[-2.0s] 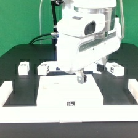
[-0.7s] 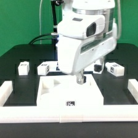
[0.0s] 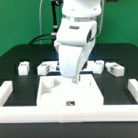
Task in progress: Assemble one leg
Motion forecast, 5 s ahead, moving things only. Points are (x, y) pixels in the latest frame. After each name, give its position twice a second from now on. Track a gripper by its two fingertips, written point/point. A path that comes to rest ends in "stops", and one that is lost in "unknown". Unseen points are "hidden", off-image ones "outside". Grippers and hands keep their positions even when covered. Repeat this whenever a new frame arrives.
white square tabletop: (70, 92) (70, 92) (70, 92) (69, 92) (68, 91) (68, 91) (68, 89) (69, 90) (77, 91) (94, 92) (105, 93)
gripper: (76, 81)/(83, 69) (70, 78)/(73, 67) (65, 76)/(66, 65) (61, 76)/(62, 66) (62, 81)/(62, 71) (60, 83)/(60, 73) (60, 79)/(60, 77) (60, 79)/(60, 78) (69, 79)/(69, 78) (89, 80)/(89, 79) (92, 82)/(92, 81)

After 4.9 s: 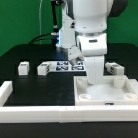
gripper: (92, 82)/(92, 80) (92, 83)/(92, 82) (93, 87)/(91, 78) (93, 88)/(91, 77) (95, 74)/(95, 65) (96, 69)/(99, 61) (92, 68)/(107, 62) (109, 65)/(127, 61) (113, 64)/(130, 60) (112, 64)/(128, 59) (110, 69)/(126, 64)

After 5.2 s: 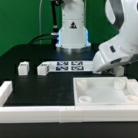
white table leg with tags: (115, 69) (116, 69) (116, 69) (117, 61) (118, 54) (119, 55) (120, 55) (121, 56) (126, 55) (133, 58) (137, 62)
gripper: (109, 70)/(125, 65) (111, 71)/(123, 68) (113, 70)/(121, 68) (113, 67)/(121, 64) (115, 55)/(122, 53) (115, 59)/(123, 57) (116, 56)/(123, 55) (118, 53)/(126, 52) (122, 55)/(130, 54) (133, 58)/outside (132, 62)/outside

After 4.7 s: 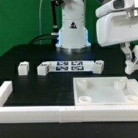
white table leg with tags: (136, 59) (137, 63) (137, 67) (136, 72) (134, 77) (134, 79) (135, 83) (135, 84) (134, 85) stops
gripper: (133, 58)/outside outside (137, 67)/outside (132, 72)/outside (130, 76)/outside (131, 78)/outside (132, 80)/outside (131, 84)/outside (128, 85)/outside (124, 85)/outside (126, 79)/outside

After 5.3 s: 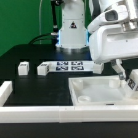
white square tabletop: (103, 94) (103, 94) (103, 94) (103, 93) (104, 92) (101, 90) (96, 86) (98, 88) (99, 89) stops
white table leg with tags: (135, 86) (135, 86) (135, 86) (135, 85) (134, 84) (128, 82) (121, 79) (126, 79) (127, 79) stops
gripper: (128, 78)/outside (131, 81)/outside (131, 84)/outside (133, 84)/outside (132, 84)/outside (124, 79)/(137, 79) (117, 74)/(128, 79) (126, 74)/(135, 80) (122, 71)/outside (119, 73)/outside (116, 79)/outside

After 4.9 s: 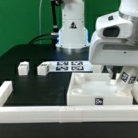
white square tabletop: (99, 89) (99, 89) (100, 89) (101, 90) (103, 90) stops
white table leg with tags: (127, 79) (127, 79) (127, 78) (129, 78) (129, 79) (130, 79) (131, 79) stops
gripper: (116, 78)/outside (117, 81)/outside (123, 80)/(134, 78) (124, 80)/(135, 78) (124, 78)/(135, 80) (127, 77)/(136, 82) (122, 74)/outside (118, 76)/outside (123, 79)/outside (126, 79)/outside (128, 78)/(137, 75)

